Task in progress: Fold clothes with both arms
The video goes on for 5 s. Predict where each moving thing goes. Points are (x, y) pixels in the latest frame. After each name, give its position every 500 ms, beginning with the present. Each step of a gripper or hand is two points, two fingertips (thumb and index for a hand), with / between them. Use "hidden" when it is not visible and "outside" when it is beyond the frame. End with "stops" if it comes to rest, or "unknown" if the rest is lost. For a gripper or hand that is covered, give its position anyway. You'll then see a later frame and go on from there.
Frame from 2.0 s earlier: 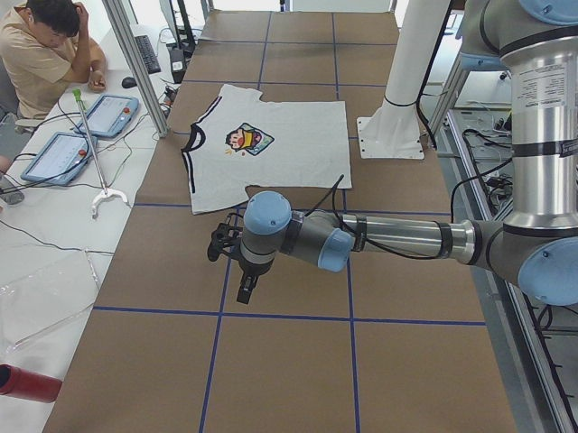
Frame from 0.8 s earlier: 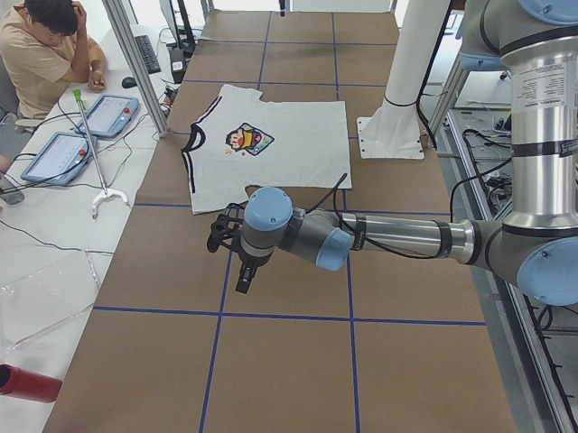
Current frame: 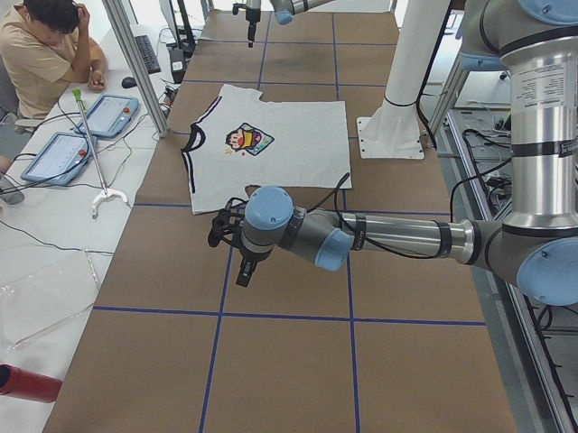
hand on the left: (78, 13)/(73, 5) (87, 8)/(97, 13) (78, 6)/(85, 8) (79, 16)/(85, 17) (95, 40)/(102, 42) (110, 64)/(119, 68) stops
hand on the right: (90, 83)/(94, 90) (90, 83)/(94, 90) (90, 80)/(92, 87) (93, 75)/(96, 82) (100, 69)/(106, 76) (107, 63)/(115, 70) stops
robot's left gripper: (244, 278)/(255, 248) (244, 279)/(255, 249) (247, 278)/(258, 248) (250, 278)/(261, 247) (250, 276)/(261, 246) (250, 275)/(261, 246) (249, 275)/(261, 245) (249, 275)/(261, 245) (249, 272)/(261, 242) (248, 269)/(260, 239) (226, 247)/(236, 218)
robot's right gripper: (251, 48)/(252, 42) (234, 69)/(238, 62) (225, 83)/(230, 76) (222, 87)/(227, 81) (223, 88)/(226, 84) (225, 87)/(225, 87) (223, 84)/(223, 84) (224, 93)/(224, 93) (218, 107)/(218, 107) (215, 109)/(215, 109) (214, 111)/(218, 107)

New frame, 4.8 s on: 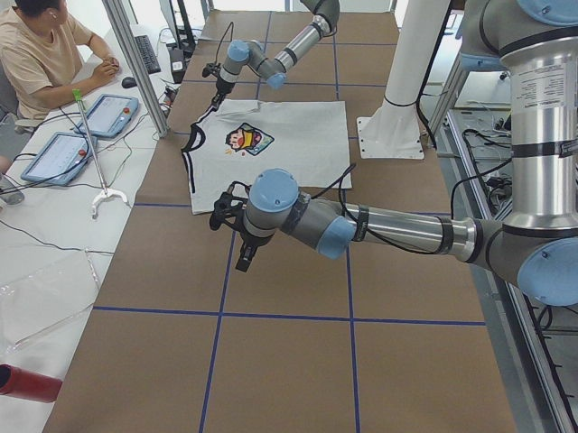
robot's left gripper: (241, 263)/(253, 233) (212, 227)/(221, 200) (205, 217)/(211, 193) (198, 213)/(201, 195) (197, 214)/(200, 201) (199, 209)/(199, 208) (200, 183)/(200, 183) (213, 156)/(213, 155) (207, 158)/(207, 158) (205, 156)/(205, 151) (219, 152)/(220, 139)
robot's right gripper: (215, 111)/(216, 110) (223, 102)/(230, 98) (254, 79)/(261, 76) (261, 72)/(267, 70) (261, 73)/(267, 70) (260, 72)/(266, 70) (261, 73)/(266, 70) (260, 73)/(266, 70) (260, 74)/(266, 71) (260, 74)/(266, 71) (273, 85)/(279, 79)

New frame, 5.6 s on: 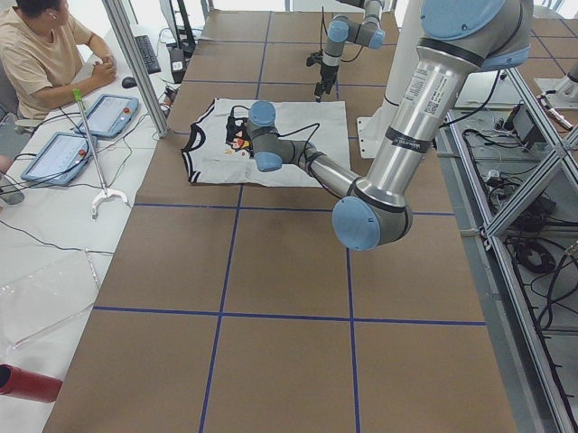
robot's left gripper: (251, 155)/(252, 138) (278, 166)/(279, 143) (281, 168)/(281, 145) (281, 168)/(281, 145) (281, 168)/(281, 146) (295, 169)/(291, 147) (332, 178)/(325, 158) (350, 190)/(340, 172) (357, 190)/(349, 177) stops
robot's right gripper: (317, 102)/(326, 95) (335, 106)/(345, 98) (337, 106)/(347, 99) (338, 108)/(348, 102) (341, 106)/(344, 104) stops

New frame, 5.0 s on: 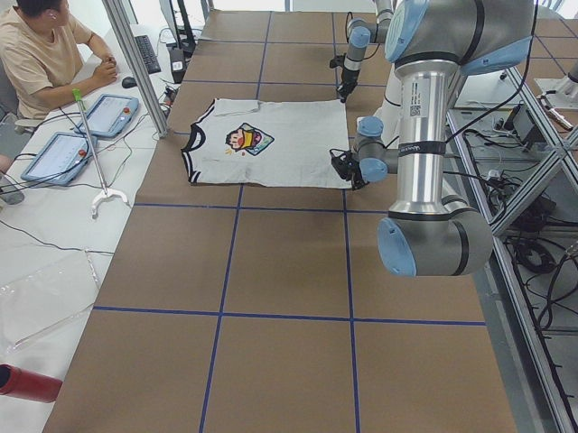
white printed T-shirt: (269, 143) (269, 143) (269, 143) (268, 141) (266, 140) (263, 139) (254, 140) (244, 141) (239, 141) stops
robot's left gripper: (353, 189)/(348, 181) (351, 189)/(347, 182) (349, 182)/(349, 182) (352, 166)/(352, 166) (354, 150)/(354, 150) (318, 139)/(318, 139) (264, 149)/(264, 149) (228, 163)/(228, 163) (213, 168)/(213, 168) (206, 174)/(206, 174) (202, 175)/(202, 175)
robot's right gripper: (342, 103)/(343, 103) (342, 103)/(342, 103) (342, 103)/(342, 103) (345, 98)/(345, 97) (341, 88)/(342, 88) (317, 85)/(317, 84) (278, 84)/(278, 84) (247, 87)/(247, 87) (231, 86)/(231, 86) (224, 88)/(224, 88) (222, 90)/(222, 89)

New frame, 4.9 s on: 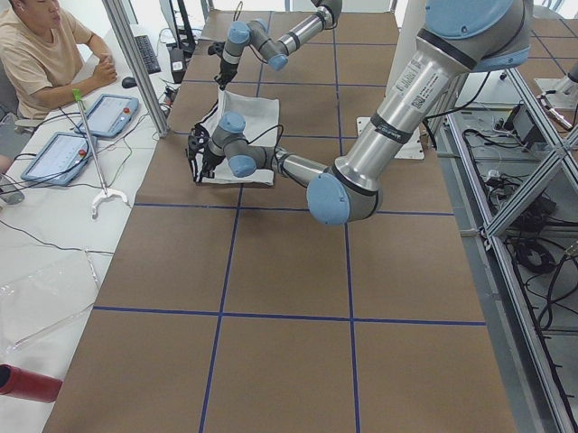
white printed T-shirt: (236, 141) (235, 141) (235, 141) (235, 141) (235, 141) (235, 142) (235, 142) (235, 142) (245, 137) (268, 128) (287, 123)
hand on the left: (103, 60)/(110, 61) (103, 60)/(110, 61) (103, 59)/(110, 61) (101, 58)/(109, 59) (100, 57)/(109, 57) (92, 49)/(99, 47) (78, 35)/(81, 30) (64, 21)/(63, 13) (56, 12)/(53, 3) stops
robot's left gripper: (202, 175)/(202, 175) (201, 174)/(201, 174) (200, 174)/(200, 173) (198, 176)/(198, 169) (199, 177)/(199, 168) (200, 178)/(199, 169) (200, 178)/(199, 169) (200, 179)/(199, 170) (201, 179)/(200, 170) (218, 170)/(218, 161) (247, 160)/(245, 151)
robot's right gripper: (222, 89)/(223, 89) (222, 90)/(223, 89) (221, 90)/(222, 89) (216, 89)/(225, 84) (244, 92)/(255, 88) (268, 96)/(279, 93) (272, 102)/(282, 98) (275, 103)/(278, 102) (276, 99)/(276, 98) (310, 86)/(310, 86) (363, 82)/(363, 82)

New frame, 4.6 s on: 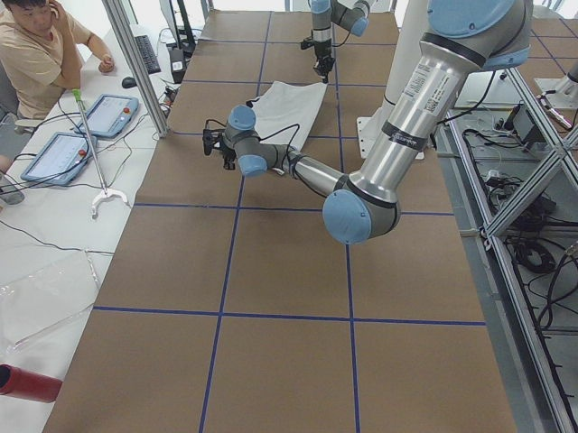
white printed T-shirt: (274, 125) (292, 122) (309, 119) (319, 117) (319, 117) (317, 118) (315, 119) (309, 122) (290, 131) (280, 136) (269, 142)
robot's left gripper: (224, 168)/(224, 159) (255, 158)/(253, 149) (293, 151)/(289, 140) (318, 152)/(313, 143) (323, 157)/(317, 148) (318, 160)/(312, 152) (312, 161)/(308, 156) (294, 164)/(293, 163) (243, 163)/(243, 162) (203, 157)/(203, 157) (200, 153)/(198, 146)
robot's right gripper: (322, 84)/(323, 84) (370, 82)/(370, 81) (355, 82)/(361, 75) (309, 81)/(322, 75) (280, 77)/(294, 75) (277, 76)/(291, 74) (276, 75)/(291, 74) (276, 75)/(290, 74) (276, 76)/(291, 75) (278, 81)/(292, 80) (288, 95)/(300, 93)

